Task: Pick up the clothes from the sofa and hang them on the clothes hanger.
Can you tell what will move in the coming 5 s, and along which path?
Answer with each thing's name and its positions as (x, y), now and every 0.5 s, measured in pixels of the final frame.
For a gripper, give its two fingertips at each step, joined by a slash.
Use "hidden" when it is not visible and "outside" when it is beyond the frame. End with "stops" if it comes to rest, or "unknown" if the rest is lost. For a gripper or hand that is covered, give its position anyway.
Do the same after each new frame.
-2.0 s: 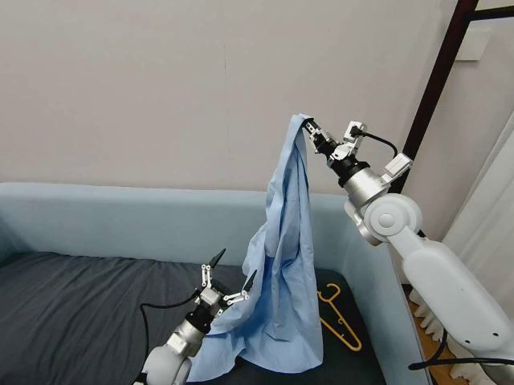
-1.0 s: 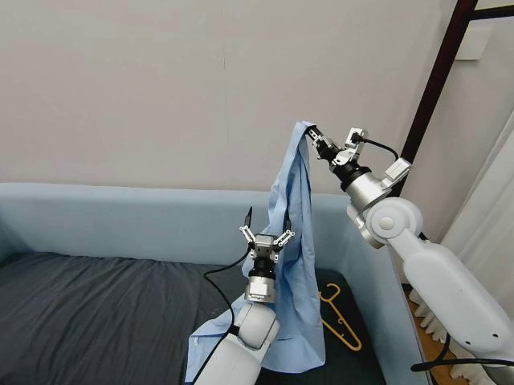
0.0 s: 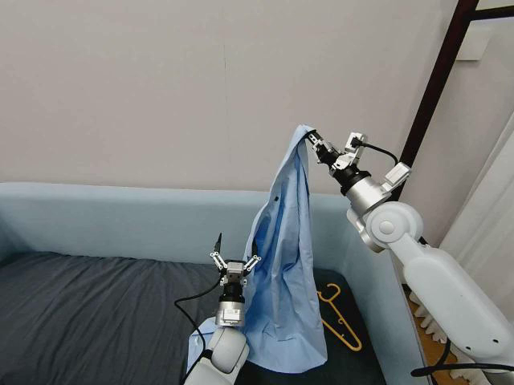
light blue shirt: (280, 278) (280, 279) (278, 279) (271, 277) (263, 253) (255, 215) (249, 223) (248, 253) (249, 284) (244, 294) (239, 298)
robot's left gripper: (221, 236)/(251, 238) (237, 241)/(253, 244) (242, 250)/(242, 250) (236, 214)/(236, 214) (198, 151)/(198, 151) (176, 136)/(176, 136) (181, 133)/(181, 133) (191, 185)/(191, 185) (195, 212)/(195, 212) (187, 213)/(187, 213) (184, 210)/(184, 210)
robot's right gripper: (305, 127)/(305, 127) (306, 130)/(306, 130) (305, 130)/(305, 130) (308, 132)/(308, 132) (318, 131)/(318, 131) (325, 82)/(325, 82) (318, 104)/(317, 104) (304, 173)/(304, 173) (307, 221)/(304, 221) (324, 265)/(309, 265) (343, 293)/(321, 295)

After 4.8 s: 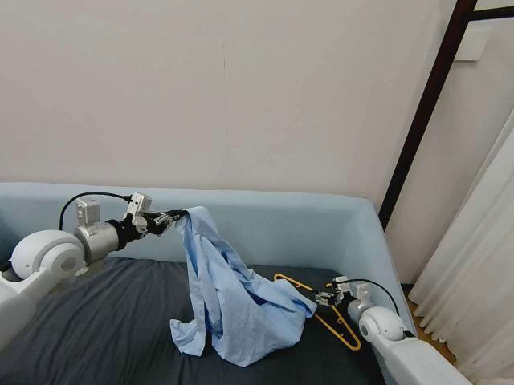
orange clothes hanger: (320, 308) (320, 308) (320, 308) (322, 287) (320, 265) (300, 261) (279, 256) (265, 253) (273, 253) (278, 247) (284, 243)
robot's left gripper: (184, 211)/(184, 211) (186, 211)/(186, 211) (187, 211)/(188, 211) (188, 211)/(188, 211) (191, 211)/(191, 212) (191, 209)/(191, 209) (191, 206)/(191, 206) (192, 204)/(192, 204) (193, 204)/(193, 204) (221, 214)/(221, 214) (227, 225)/(227, 225)
robot's right gripper: (337, 287)/(316, 290) (353, 305)/(331, 307) (343, 311)/(333, 313) (339, 310)/(338, 310) (339, 271)/(338, 271) (318, 263)/(317, 264) (306, 251)/(305, 252) (301, 254)/(300, 255) (303, 256)/(302, 257) (304, 254)/(303, 255) (314, 245)/(313, 246)

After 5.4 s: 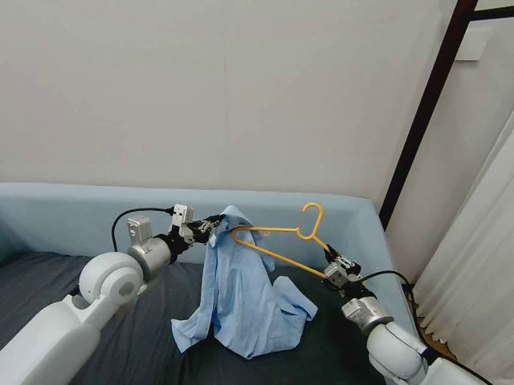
light blue shirt: (243, 294) (243, 294) (240, 297) (239, 297) (239, 294) (239, 294) (239, 294) (236, 297) (236, 293) (235, 283) (235, 275)
orange clothes hanger: (296, 243) (294, 236) (283, 239) (281, 239) (282, 239) (288, 234) (290, 229) (273, 236) (266, 232) (271, 223) (276, 215)
robot's left gripper: (222, 216)/(222, 216) (231, 221)/(231, 221) (241, 226)/(241, 226) (262, 238)/(263, 238) (245, 222)/(246, 222) (246, 221)/(246, 221) (243, 220)/(244, 220) (246, 222)/(246, 222) (259, 235)/(259, 235) (268, 238)/(268, 238) (261, 236)/(261, 236)
robot's right gripper: (328, 248)/(327, 249) (330, 239)/(329, 241) (310, 237)/(309, 238) (298, 230)/(297, 231) (309, 236)/(308, 237) (320, 229)/(320, 230) (317, 223)/(317, 224) (305, 233)/(305, 234) (289, 223)/(288, 224) (295, 216)/(294, 217) (299, 215)/(298, 216)

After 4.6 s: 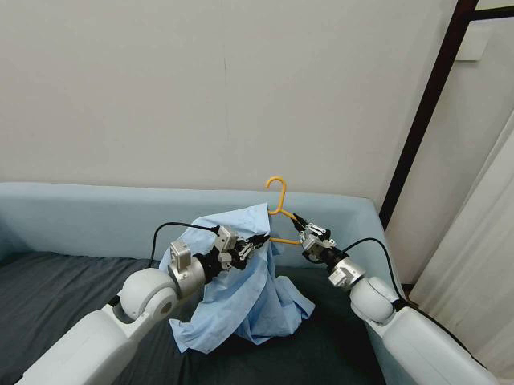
light blue shirt: (234, 282) (235, 274) (241, 267) (239, 269) (239, 271) (241, 272) (242, 272) (243, 271) (238, 270) (227, 284) (222, 294)
orange clothes hanger: (271, 221) (277, 213) (286, 204) (281, 206) (280, 211) (283, 210) (285, 209) (286, 205) (271, 199) (243, 220) (230, 238)
robot's left gripper: (267, 237)/(267, 237) (259, 235)/(260, 235) (229, 224)/(240, 240) (203, 178)/(214, 205) (238, 193)/(241, 216) (239, 206)/(239, 215) (246, 215)/(246, 217) (247, 213)/(247, 214) (237, 201)/(237, 203) (207, 228)/(207, 230) (196, 249)/(196, 251)
robot's right gripper: (295, 217)/(294, 218) (302, 212)/(300, 213) (322, 197)/(321, 198) (306, 202)/(304, 203) (310, 208)/(309, 209) (312, 206)/(311, 207) (314, 204)/(313, 205) (320, 201)/(313, 206) (307, 223)/(284, 236) (303, 265)/(282, 271) (302, 277)/(282, 286)

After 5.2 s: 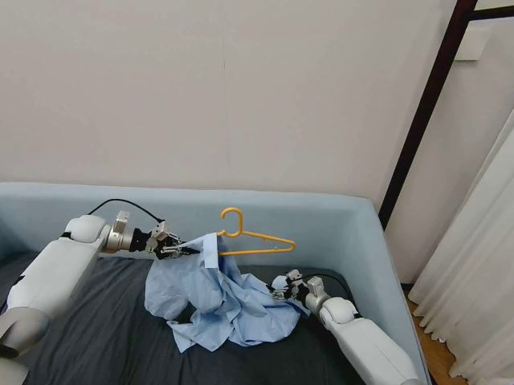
light blue shirt: (222, 295) (219, 295) (216, 295) (220, 289) (229, 280) (236, 271) (234, 264) (239, 268) (241, 273) (237, 253) (241, 221)
orange clothes hanger: (230, 240) (227, 238) (224, 237) (225, 235) (230, 233) (224, 235) (214, 227) (224, 221) (235, 209) (233, 184) (234, 145)
robot's left gripper: (197, 249)/(197, 251) (192, 246)/(192, 248) (190, 246)/(190, 248) (191, 245)/(191, 247) (196, 243)/(196, 244) (188, 244)/(188, 245) (178, 234)/(178, 235) (188, 239)/(188, 240) (204, 226)/(205, 227) (199, 197)/(199, 199) (201, 162)/(202, 163)
robot's right gripper: (289, 274)/(271, 285) (276, 280)/(263, 288) (272, 291)/(269, 293) (283, 263)/(283, 263) (312, 218)/(311, 218) (317, 185)/(317, 185) (322, 180)/(322, 180) (315, 174)/(315, 174) (295, 242)/(294, 242) (305, 247)/(292, 258) (316, 221)/(292, 238)

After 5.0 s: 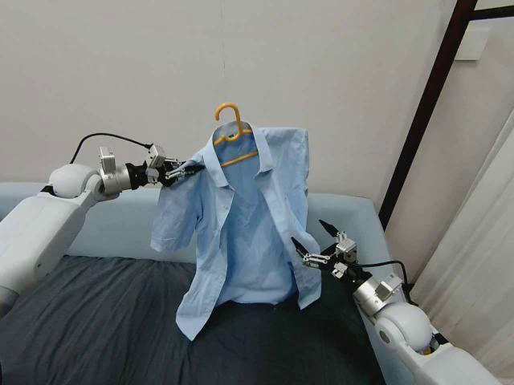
light blue shirt: (241, 221) (249, 223) (259, 233) (259, 232) (259, 231) (260, 231) (261, 231) (249, 238) (252, 248) (257, 261) (263, 265)
orange clothes hanger: (234, 145) (251, 165) (262, 180) (260, 179) (260, 178) (259, 177) (258, 176) (250, 186) (254, 200) (261, 218) (268, 225)
robot's left gripper: (201, 162)/(202, 163) (214, 179)/(215, 181) (226, 198)/(226, 199) (224, 195)/(225, 197) (223, 196)/(224, 198) (223, 191)/(224, 192) (222, 190)/(223, 192) (212, 193)/(212, 195) (216, 203)/(216, 204) (221, 215)/(221, 217) (230, 221)/(230, 223)
robot's right gripper: (316, 221)/(292, 238) (309, 182)/(280, 196) (299, 196)/(271, 204) (294, 199)/(283, 203) (286, 187)/(286, 187) (275, 185)/(275, 185) (279, 212)/(275, 216) (295, 196)/(281, 221) (315, 204)/(303, 228) (321, 224)/(315, 247) (317, 241)/(316, 248)

